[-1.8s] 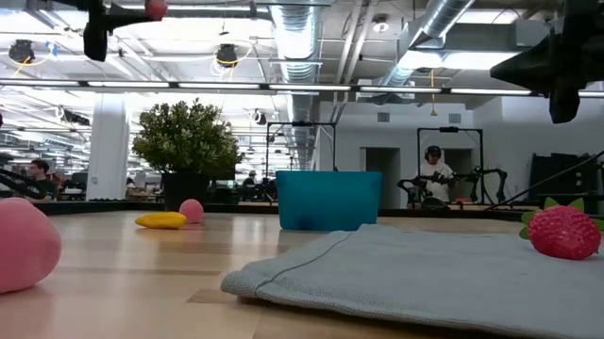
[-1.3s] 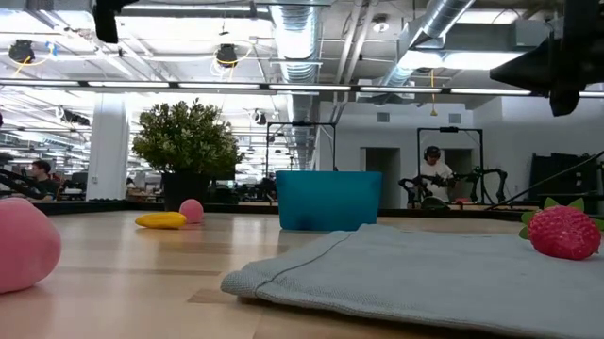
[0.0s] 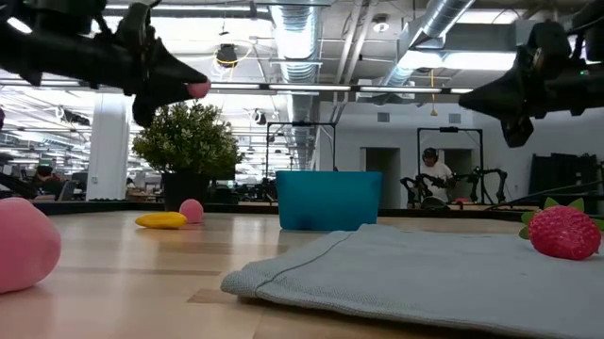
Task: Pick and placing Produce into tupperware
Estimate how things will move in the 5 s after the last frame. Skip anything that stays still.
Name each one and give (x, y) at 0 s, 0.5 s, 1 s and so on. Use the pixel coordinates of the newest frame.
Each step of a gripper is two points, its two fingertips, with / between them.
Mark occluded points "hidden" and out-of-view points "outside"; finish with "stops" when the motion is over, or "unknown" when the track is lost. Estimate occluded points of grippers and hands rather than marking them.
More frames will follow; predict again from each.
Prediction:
pink toy fruit: (198, 87) (246, 115) (294, 144) (324, 154) (333, 163) hidden hidden hidden hidden hidden hidden
robot's left gripper: (205, 91)/(206, 80) (251, 109)/(253, 100) (300, 149)/(303, 142) (323, 175)/(325, 168) (340, 168)/(341, 153) (336, 122)/(336, 109) (292, 16)/outside outside outside outside outside
robot's right gripper: (459, 100)/(458, 104) (457, 107)/(456, 110) (456, 106)/(456, 110) (457, 107)/(456, 111) (459, 104)/(458, 108) (460, 84)/(458, 88) (468, 75)/(465, 80) (459, 44)/(456, 49) (482, 36)/(469, 48) (529, 122)/(486, 138) (597, 157)/(542, 173)

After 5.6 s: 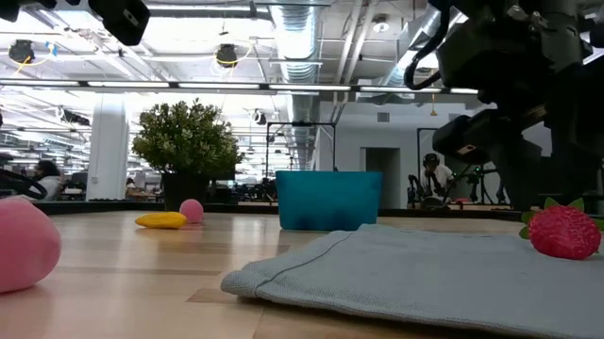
red toy strawberry: (563, 231) (563, 231) (569, 232) (571, 233) (565, 233) (562, 233) (562, 233) (562, 233) (562, 233) (570, 233) (512, 188)
robot's right gripper: (573, 196)/(524, 207) (568, 188)/(531, 199) (575, 209)/(534, 219) (585, 211)/(581, 212) (487, 169)/(487, 169) (461, 83)/(456, 89) (518, 130)/(486, 168) (528, 158)/(499, 187) (526, 190)/(501, 212) (530, 206)/(518, 216) (511, 205)/(511, 206)

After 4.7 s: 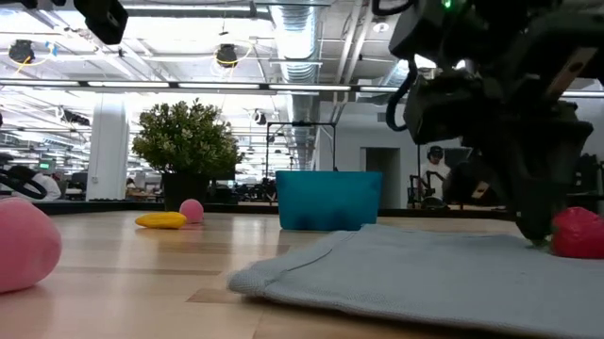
red toy strawberry: (576, 234) (469, 157) (421, 53) hidden hidden hidden (379, 42) (344, 104) (326, 157) (311, 145) hidden
robot's left gripper: outside outside outside outside (134, 0)/outside (137, 13)/outside (137, 20)/(131, 1) (136, 30)/(130, 12) (135, 39)/(131, 23) (134, 46)/(130, 29) (134, 46)/(130, 28)
robot's right gripper: (544, 228)/(538, 233) (460, 160)/(459, 161) (398, 45)/(397, 46) outside outside outside (381, 36)/(381, 36) (339, 97)/(339, 97) (319, 145)/(319, 145) (308, 130)/(308, 133) (310, 95)/(309, 116)

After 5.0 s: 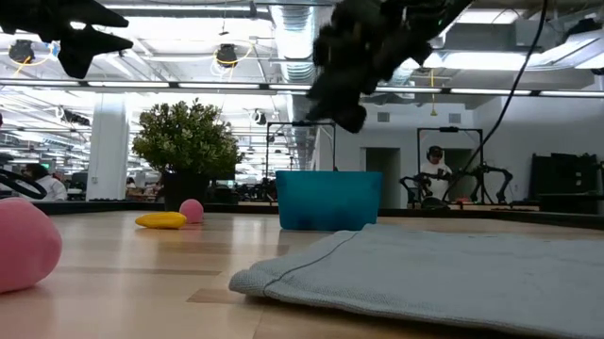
robot's left gripper: (134, 46)/(130, 28) (133, 44)/(128, 25) (143, 43)/(139, 23) (171, 37)/(167, 16) (195, 43)/(194, 22) (214, 45)/(210, 22) (210, 25)/outside (206, 19)/outside (206, 14)/outside (206, 14)/outside (204, 12)/outside
robot's right gripper: (310, 95)/(309, 116) outside/(327, 0) outside outside outside outside outside outside outside outside outside

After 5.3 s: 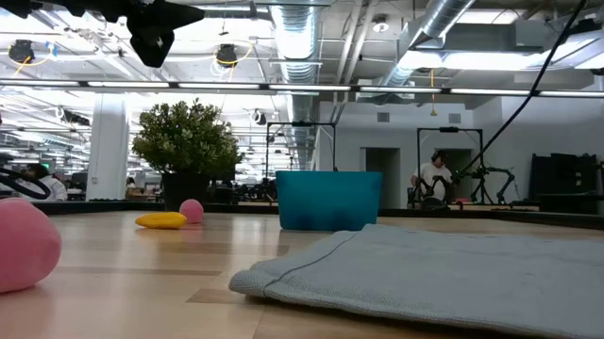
yellow toy banana: hidden (578, 49) hidden hidden hidden hidden hidden (362, 68) (358, 72) (352, 73) (342, 125)
robot's left gripper: (204, 12)/outside outside (176, 0)/outside (164, 6)/outside (162, 7)/outside (163, 11)/outside (161, 25)/(158, 5) (161, 27)/(158, 7) (161, 27)/(158, 7) (159, 33)/(156, 13) (155, 47)/(153, 28)
robot's right gripper: outside outside outside outside outside outside (365, 9)/(365, 11) (361, 63)/(361, 60) (349, 61)/(350, 58) (346, 65)/(346, 67) (335, 128)/(336, 131)

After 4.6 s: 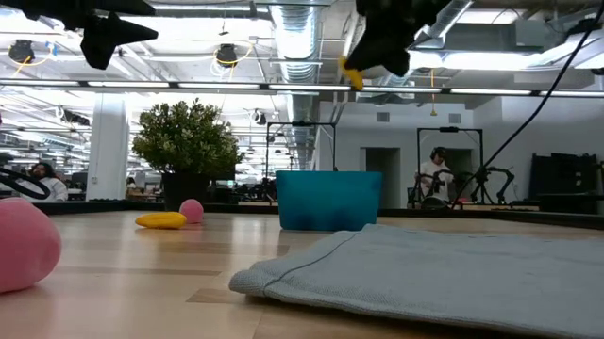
yellow toy banana: (351, 73) (340, 138) hidden hidden hidden hidden hidden hidden hidden hidden hidden
robot's left gripper: (159, 35)/(156, 16) (152, 57)/(150, 39) (148, 67)/(147, 49) (148, 67)/(146, 49) (148, 68)/(146, 50) (152, 93)/(148, 81) (165, 145)/(158, 136) (175, 193)/(166, 188) (173, 222)/(163, 220) (172, 222)/(165, 221) (166, 217)/(165, 217)
robot's right gripper: (347, 67)/(347, 70) (334, 136)/(335, 139) (309, 140)/(315, 148) (313, 87)/(318, 105) (337, 18)/(332, 45) outside/(353, 1) outside outside outside outside outside

